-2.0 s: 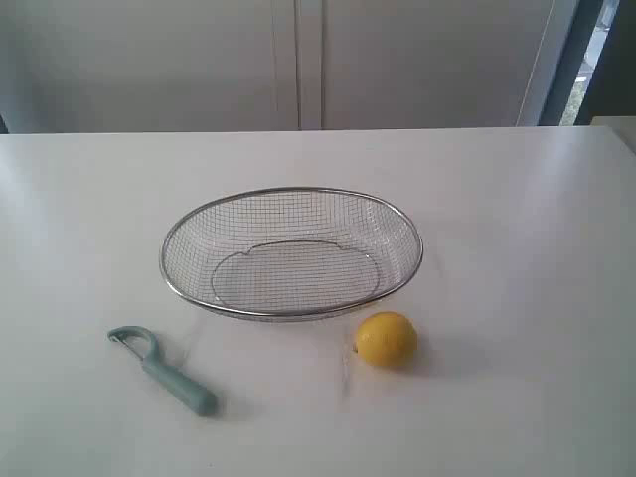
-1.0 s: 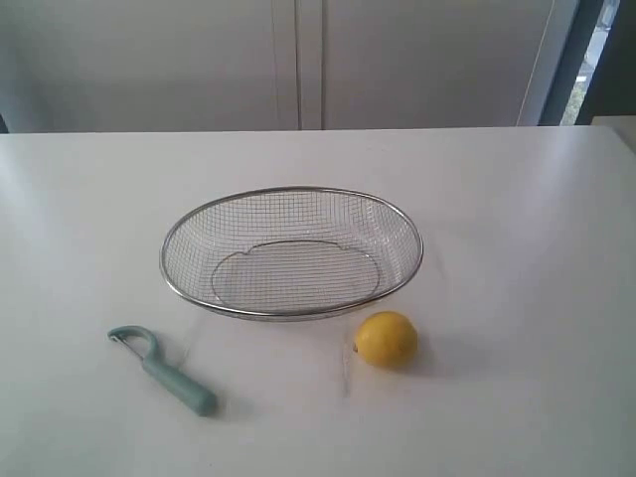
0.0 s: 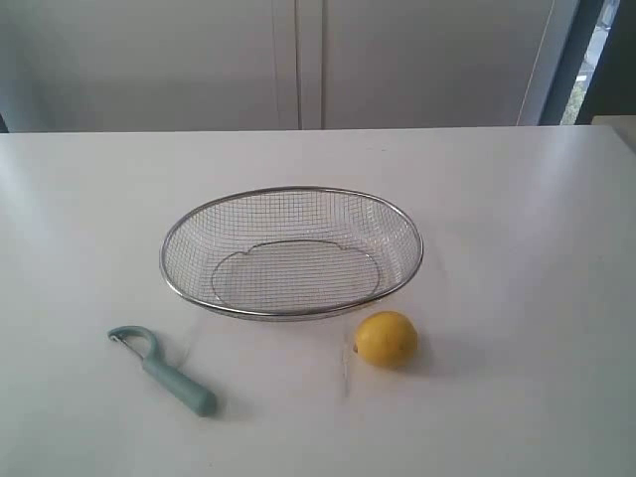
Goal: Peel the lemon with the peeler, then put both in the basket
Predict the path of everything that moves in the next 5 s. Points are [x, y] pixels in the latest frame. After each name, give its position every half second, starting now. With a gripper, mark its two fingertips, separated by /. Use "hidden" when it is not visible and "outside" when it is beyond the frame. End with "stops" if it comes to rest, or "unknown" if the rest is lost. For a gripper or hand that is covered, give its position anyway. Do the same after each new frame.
robot's right gripper: outside outside outside outside outside outside [597, 216]/[597, 216] [535, 205]/[535, 205] [478, 220]/[478, 220] [431, 251]/[431, 251] [376, 271]/[376, 271]

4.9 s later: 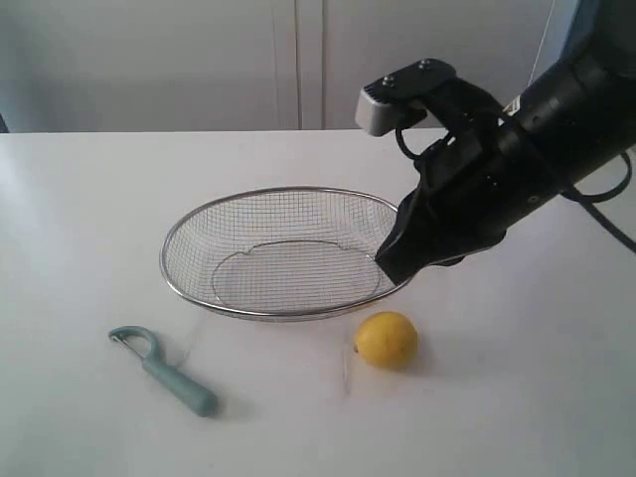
robot's right gripper: [385, 267]/[385, 267] [327, 280]/[328, 280] [243, 273]/[243, 273] [168, 282]/[168, 281] [147, 302]/[147, 302] [153, 307]/[153, 307] [146, 371]/[180, 338] [141, 372]/[182, 323] [146, 389]/[185, 339] [149, 391]/[187, 344] [160, 406]/[196, 360]

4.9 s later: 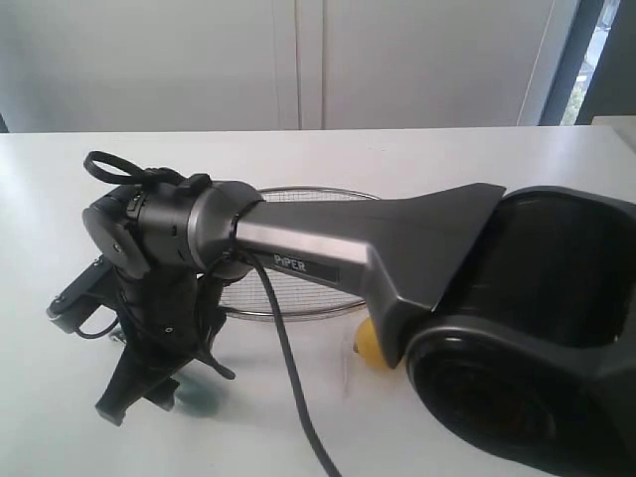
teal peeler: [165, 373] [165, 373] [165, 373] [165, 373] [164, 373] [157, 356] [146, 329] [134, 299] [127, 268] [144, 216] [223, 168]
robot's right gripper: [160, 405]/[196, 358] [163, 407]/[196, 363] [169, 412]/[201, 369] [170, 412]/[200, 373] [180, 407]/[198, 383] [174, 392]/[192, 369] [159, 359]/[180, 335] [157, 342]/[177, 317] [146, 311]/[168, 286] [168, 259]/[190, 236] [244, 215]/[266, 194]

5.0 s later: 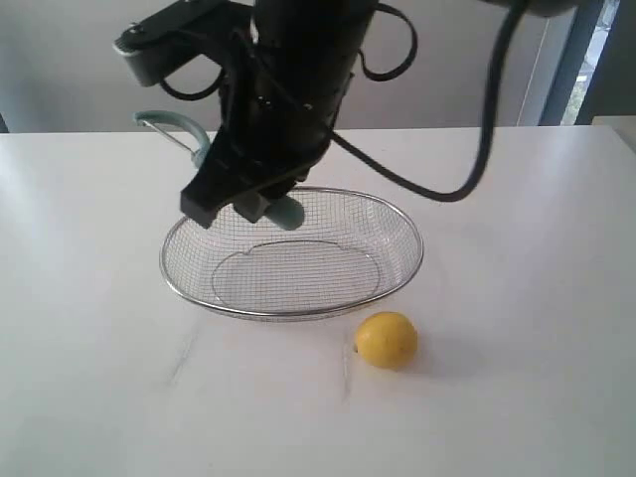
teal peeler: [223, 168] [341, 131] [511, 138] [509, 181] [508, 207] [509, 220] [509, 228] stops
robot's right gripper: [244, 215]/[266, 194] [357, 186]/[380, 165] [526, 197]/[553, 173] [535, 247]/[557, 227] [519, 279]/[539, 264] stops

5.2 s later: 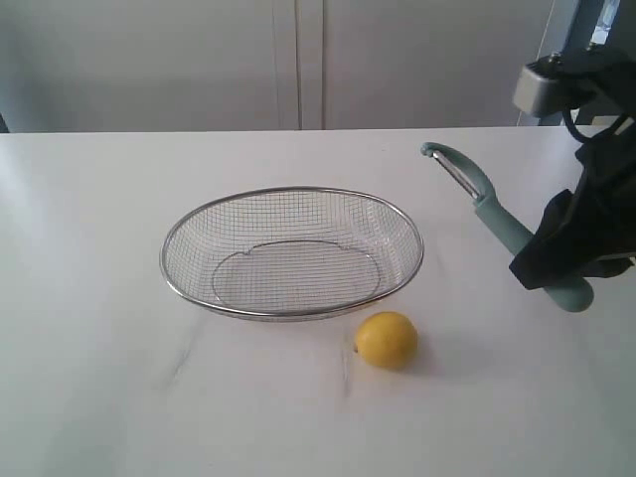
robot's left gripper: outside outside outside outside [62, 183]/[66, 186] [183, 235]/[186, 238] [282, 297]/[285, 300] [353, 319]/[355, 323] [385, 362]/[386, 367] [386, 364]/[378, 384] [387, 349]/[430, 412]

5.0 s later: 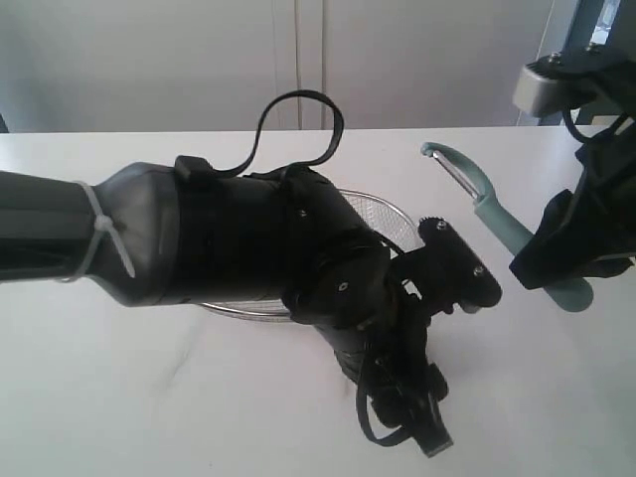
robot's left gripper: [387, 349]/[430, 412] [383, 370]/[468, 399] [386, 370]/[473, 393] [387, 369]/[475, 374] [367, 333]/[454, 326] [357, 357]/[461, 338] [353, 352]/[453, 329] [353, 353]/[449, 330] stops

